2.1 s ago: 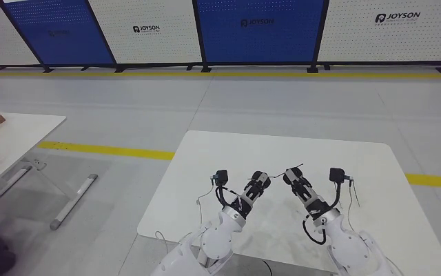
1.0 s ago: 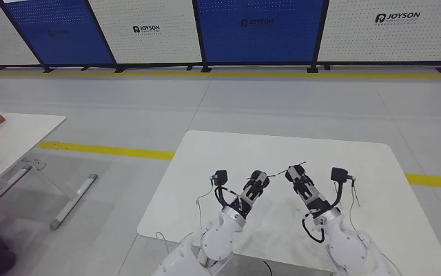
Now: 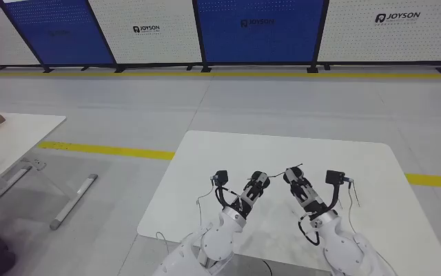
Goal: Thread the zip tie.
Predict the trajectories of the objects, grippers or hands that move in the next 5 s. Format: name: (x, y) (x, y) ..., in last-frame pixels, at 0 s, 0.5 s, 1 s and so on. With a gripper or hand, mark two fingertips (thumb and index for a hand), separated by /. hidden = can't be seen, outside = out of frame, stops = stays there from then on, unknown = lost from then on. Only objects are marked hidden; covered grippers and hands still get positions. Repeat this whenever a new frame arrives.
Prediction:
robot's right gripper: (286, 169)/(286, 169) (283, 171)/(283, 171) (280, 171)/(281, 171) (279, 170)/(279, 170) (281, 170)/(281, 170) (282, 171)/(282, 171) (283, 171)/(284, 171) (278, 174)/(285, 174) (280, 176)/(280, 176) stops

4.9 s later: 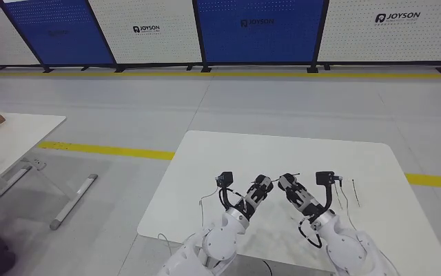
robot's left gripper: (270, 176)/(270, 176) (270, 178)/(272, 177) (271, 177)/(272, 177) (273, 177)/(273, 177) (272, 177)/(272, 177) (271, 177)/(271, 177) (272, 177)/(272, 177) (274, 179)/(274, 179) (268, 180)/(276, 176) (265, 181)/(279, 175) (273, 176)/(274, 176)
robot's right gripper: (279, 177)/(279, 177) (279, 177)/(280, 177) (278, 177)/(279, 177) (277, 179)/(277, 178) (278, 176)/(280, 176) (276, 178)/(291, 177) (281, 175)/(282, 175) (279, 177)/(279, 177) (282, 176)/(282, 176) stops

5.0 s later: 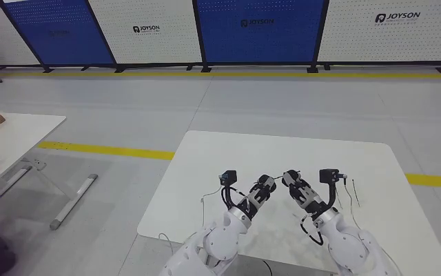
black zip tie: (285, 175) (286, 172) (286, 170) (286, 170) (289, 172) (291, 174) (291, 176) stops
hand on the right: outside outside outside outside outside outside outside outside outside (3, 2)/(0, 6) (15, 3)/(12, 7)
robot's right gripper: (283, 173)/(283, 173) (292, 177)/(312, 177) (284, 183)/(312, 180) (279, 181)/(297, 178) (277, 182)/(288, 179) (276, 182)/(285, 179) (274, 183)/(283, 180) (278, 181)/(280, 180) (279, 181)/(279, 181) (277, 183)/(278, 183) (278, 182)/(281, 181)

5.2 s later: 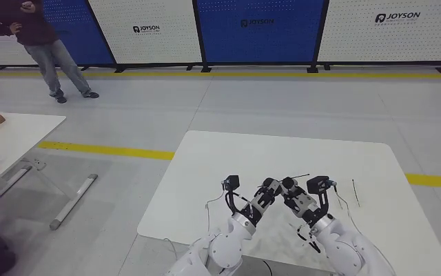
hand on the left: (15, 23)/(21, 25) (29, 21)/(35, 22) (34, 24)/(41, 26) (48, 28)/(54, 30) (51, 32)/(57, 33) (54, 35)/(61, 37) (53, 40)/(59, 42) (53, 48)/(59, 50) (47, 55)/(53, 58) outside outside
hand on the right: (23, 3)/(21, 8) (39, 1)/(37, 5) (44, 3)/(41, 8) (58, 9)/(56, 13) (61, 11)/(58, 17) (64, 12)/(60, 20) (57, 19)/(54, 28) (55, 31)/(52, 41) (49, 38)/(45, 48) outside outside
robot's right gripper: (275, 184)/(282, 181) (277, 181)/(282, 179) (279, 181)/(279, 181) (278, 181)/(278, 181) (286, 181)/(298, 178) (285, 180)/(294, 177) (290, 176)/(291, 176) (285, 178)/(285, 178) (283, 178)/(283, 178) (284, 177)/(285, 177) (283, 177)/(291, 175)

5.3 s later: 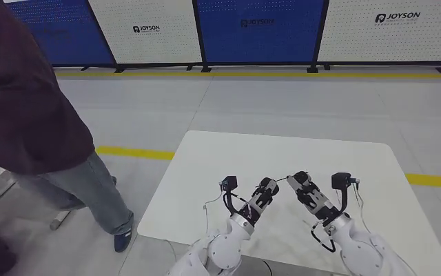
robot's right gripper: (286, 178)/(295, 175) (290, 176)/(290, 176) (290, 176)/(290, 176) (290, 176)/(290, 176) (289, 176)/(290, 176) (288, 177)/(288, 177) (285, 178)/(285, 178) (289, 176)/(289, 176) (285, 179)/(293, 176) (287, 179)/(287, 179) (286, 180)/(286, 179)

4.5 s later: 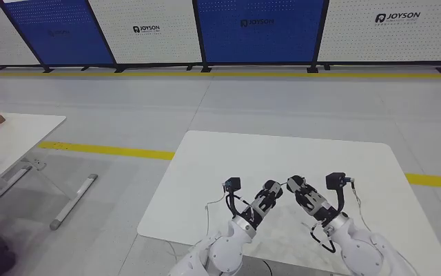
black zip tie: (291, 181) (290, 181) (292, 181) (292, 180) (289, 175) (290, 173) (293, 173) (295, 175) (298, 176) stops
robot's left gripper: (279, 181)/(280, 181) (279, 182)/(279, 182) (273, 182)/(283, 179) (277, 180)/(277, 180) (273, 177)/(273, 177) (272, 175)/(272, 174) (275, 176)/(275, 176) (276, 176)/(276, 176) (279, 178)/(279, 178) stops
robot's right gripper: (287, 179)/(287, 179) (286, 180)/(286, 179) (289, 178)/(289, 178) (291, 177)/(291, 177) (285, 179)/(294, 176) (286, 188)/(311, 182) (283, 190)/(303, 187) (282, 185)/(290, 184) (281, 184)/(288, 183) (281, 183)/(287, 182) (285, 182)/(285, 182)

